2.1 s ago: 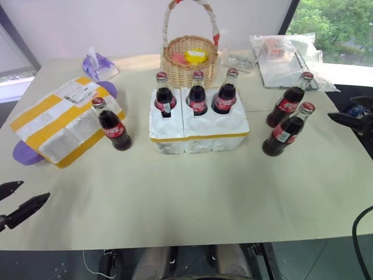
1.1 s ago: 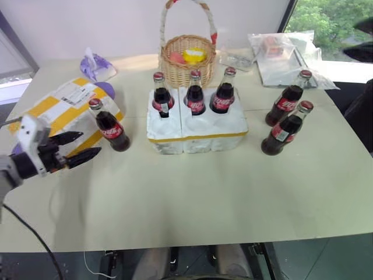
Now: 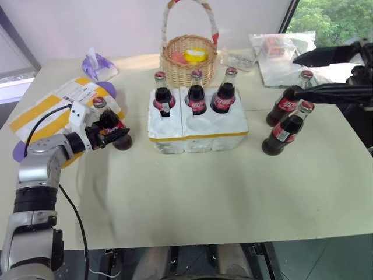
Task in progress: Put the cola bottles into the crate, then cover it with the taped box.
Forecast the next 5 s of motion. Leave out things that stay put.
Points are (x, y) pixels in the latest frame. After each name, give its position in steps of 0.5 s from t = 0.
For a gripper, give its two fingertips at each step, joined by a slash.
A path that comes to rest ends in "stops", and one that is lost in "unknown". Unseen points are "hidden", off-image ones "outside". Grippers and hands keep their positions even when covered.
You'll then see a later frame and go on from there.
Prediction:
glass cola bottle: (113, 125) (130, 106) (152, 82) (160, 100) (167, 114) stops
glass cola bottle: (287, 131) (287, 131) (287, 131) (287, 131) (287, 131) (287, 131) (287, 131) (289, 131) (295, 122) (276, 88) (222, 91)
left gripper: (114, 118)/(130, 129) (134, 101)/(149, 115) (159, 79)/(171, 99) (168, 95)/(177, 116) (173, 106)/(177, 128) (129, 100)/(132, 129) (139, 124)/(141, 154) (144, 128)/(147, 157) (145, 126)/(149, 156) (146, 125)/(150, 154) (146, 122)/(152, 151)
right gripper: (293, 61)/(293, 94) (288, 71)/(287, 102) (285, 81)/(280, 111) (286, 82)/(277, 110) (287, 86)/(276, 111) (318, 106)/(302, 127) (311, 141)/(289, 149) (302, 133)/(279, 137) (294, 117)/(271, 122) (269, 86)/(248, 90) (216, 91)/(199, 101)

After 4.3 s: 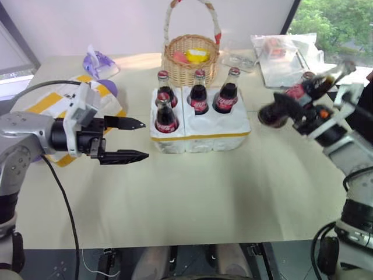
glass cola bottle: (302, 95) (237, 78) (199, 110) (201, 113) stops
glass cola bottle: (288, 101) (288, 101) (288, 101) (288, 101) (288, 101) (289, 102) (283, 99) (263, 95) (243, 90) (229, 107) (231, 112)
left gripper: (146, 126)/(149, 155) (146, 123)/(151, 152) (146, 121)/(153, 150) (149, 117)/(155, 147) (152, 115)/(157, 144) (151, 115)/(157, 145) (149, 115)/(156, 144) (150, 113)/(157, 143) (152, 112)/(158, 142) (151, 112)/(158, 141) (99, 116)/(116, 143)
right gripper: (296, 90)/(274, 93) (229, 79)/(210, 85) (196, 109)/(182, 124) (230, 107)/(214, 121) (294, 115)/(270, 119) (299, 102)/(277, 110) (285, 94)/(267, 102) (263, 89)/(245, 97) (241, 84)/(223, 92) (224, 100)/(209, 118) (261, 93)/(249, 117)

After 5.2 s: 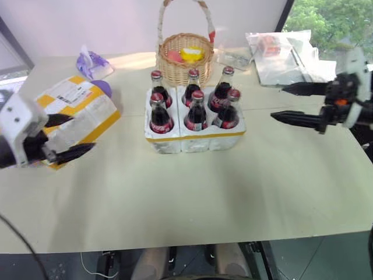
white foam box with yellow tape and purple handles: (66, 121) (66, 121) (66, 121) (70, 117) (66, 111) (133, 76) (187, 54) (200, 58) (205, 60) (201, 81) (205, 95)
left gripper: (74, 118)/(96, 144) (7, 168)/(20, 185) (23, 138)/(36, 155) (38, 133)/(45, 145) (36, 132)/(41, 140) (78, 85)/(83, 95) (117, 51)/(120, 62) (135, 60)/(138, 72) (139, 64)/(142, 75) (143, 77)/(145, 88) (131, 80)/(133, 111)
right gripper: (282, 89)/(270, 115) (279, 90)/(277, 121) (277, 90)/(279, 126) (285, 85)/(287, 125) (286, 90)/(288, 129) (282, 91)/(282, 127) (279, 93)/(277, 127) (278, 94)/(276, 129) (279, 93)/(275, 128) (279, 94)/(275, 128) (278, 100)/(274, 133)

